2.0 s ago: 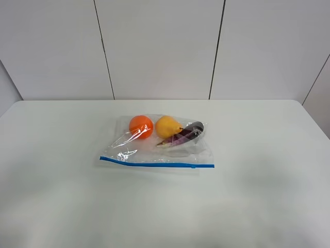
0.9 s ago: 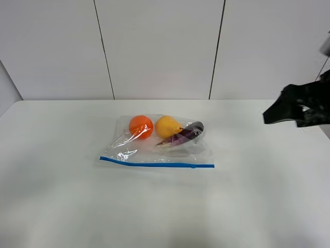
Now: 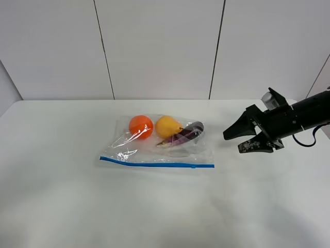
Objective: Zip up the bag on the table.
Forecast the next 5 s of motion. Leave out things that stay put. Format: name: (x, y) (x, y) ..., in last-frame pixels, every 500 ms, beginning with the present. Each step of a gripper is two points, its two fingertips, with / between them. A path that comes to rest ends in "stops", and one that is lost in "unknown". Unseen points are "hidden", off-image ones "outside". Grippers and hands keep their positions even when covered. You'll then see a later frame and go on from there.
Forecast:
clear zip bag of produce with blue zipper: (159, 142) (159, 142) (159, 142) (159, 142) (159, 142) (159, 142) (158, 142) (157, 140) (155, 134) (154, 130) (154, 130)
right gripper: (224, 136)/(239, 149) (206, 151)/(219, 164) (197, 160)/(208, 171) (198, 162)/(205, 169) (199, 163)/(204, 168) (200, 164)/(202, 167) (199, 164)/(201, 167) (197, 159)/(198, 162) (196, 150)/(197, 153) (196, 142)/(197, 145) (196, 142)/(197, 145)

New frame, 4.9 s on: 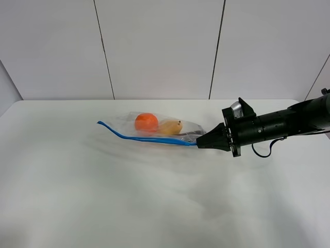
left gripper: outside (84, 79)/(57, 85) (131, 108)/(101, 118) (168, 123)/(142, 147) (181, 128)/(161, 162) (186, 137)/(173, 172) (200, 129)/(190, 160) (192, 127)/(183, 154) (186, 126)/(183, 148) stops
right gripper: (196, 142)/(197, 145) (196, 142)/(197, 145) (196, 142)/(197, 145) (196, 142)/(197, 145) (196, 140)/(197, 143) (195, 136)/(196, 139) stops

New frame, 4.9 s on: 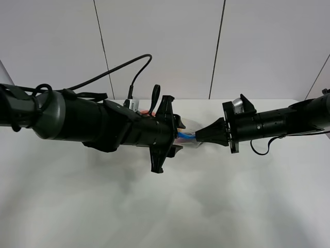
left gripper: (186, 127)/(183, 147) (193, 128)/(191, 144) (192, 134)/(191, 137) (186, 135)/(185, 137) (170, 129)/(170, 132) (140, 119)/(139, 122) (116, 109)/(115, 112) (112, 100)/(106, 111) (95, 82)/(82, 94) (93, 83)/(81, 89) (86, 112)/(68, 112)

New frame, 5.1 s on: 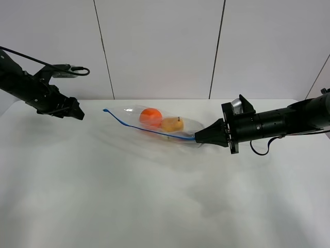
clear zip bag of produce with blue zipper: (157, 126) (157, 126) (157, 126) (157, 126) (157, 126) (157, 128) (157, 131) (158, 140) (159, 147) stops
left gripper: (83, 117)/(63, 116) (65, 141)/(41, 142) (51, 143)/(22, 145) (17, 176)/(7, 177) outside outside outside outside outside outside outside
right gripper: (194, 136)/(195, 139) (194, 136)/(195, 139) (194, 136)/(195, 139) (194, 136)/(195, 139) (194, 136)/(195, 139) (194, 136)/(199, 144) (194, 135)/(204, 151) (215, 132)/(235, 143) (248, 129)/(277, 128) (273, 143)/(306, 140) (306, 194)/(329, 194)

